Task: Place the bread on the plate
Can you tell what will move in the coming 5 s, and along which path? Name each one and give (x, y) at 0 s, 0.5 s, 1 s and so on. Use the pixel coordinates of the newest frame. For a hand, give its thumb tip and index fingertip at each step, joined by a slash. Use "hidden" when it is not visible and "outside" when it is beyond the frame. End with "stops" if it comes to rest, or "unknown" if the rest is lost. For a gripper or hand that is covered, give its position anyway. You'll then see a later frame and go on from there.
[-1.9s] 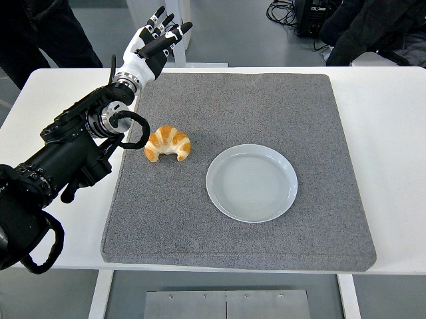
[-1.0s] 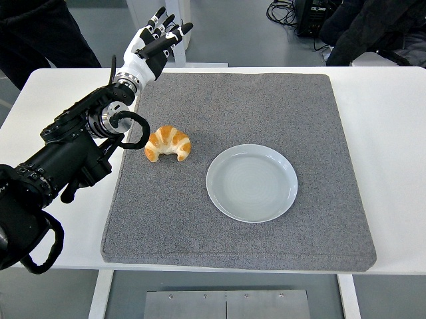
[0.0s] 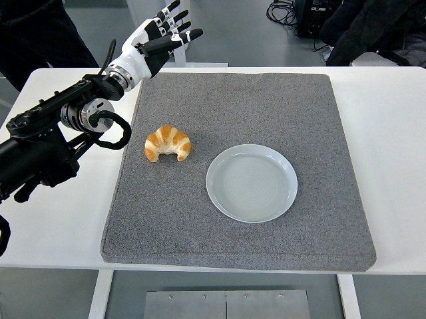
croissant: (168, 142) (168, 142) (168, 142) (168, 142) (168, 142) (168, 142) (168, 142) (168, 143) (171, 112) (172, 75) (175, 46)
black and white robot hand: (202, 31)/(178, 2) (211, 63)/(197, 19) (195, 125)/(200, 64) (171, 149)/(194, 89) (159, 159)/(186, 103) (167, 163)/(195, 113) (170, 158)/(196, 107) (168, 157)/(187, 134) (174, 126)/(192, 104) (178, 89)/(196, 66) (182, 62)/(201, 38)

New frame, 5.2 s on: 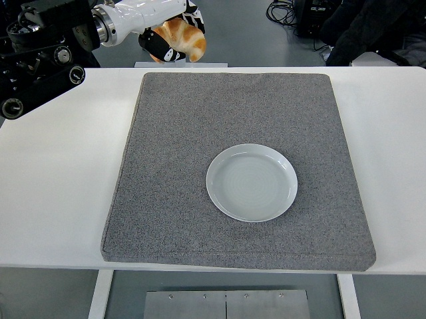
croissant: (178, 39) (241, 53) (296, 94) (298, 133) (276, 161) (258, 176) (253, 173) stops
black and white robot hand: (184, 56)/(204, 31) (246, 70)/(270, 46) (297, 110)/(327, 90) (298, 147)/(328, 132) (275, 172)/(302, 160) (257, 185)/(282, 176) (249, 185)/(297, 157) (246, 160)/(303, 117) (259, 94)/(305, 22) (228, 35)/(222, 3) (199, 5)/(175, 0)

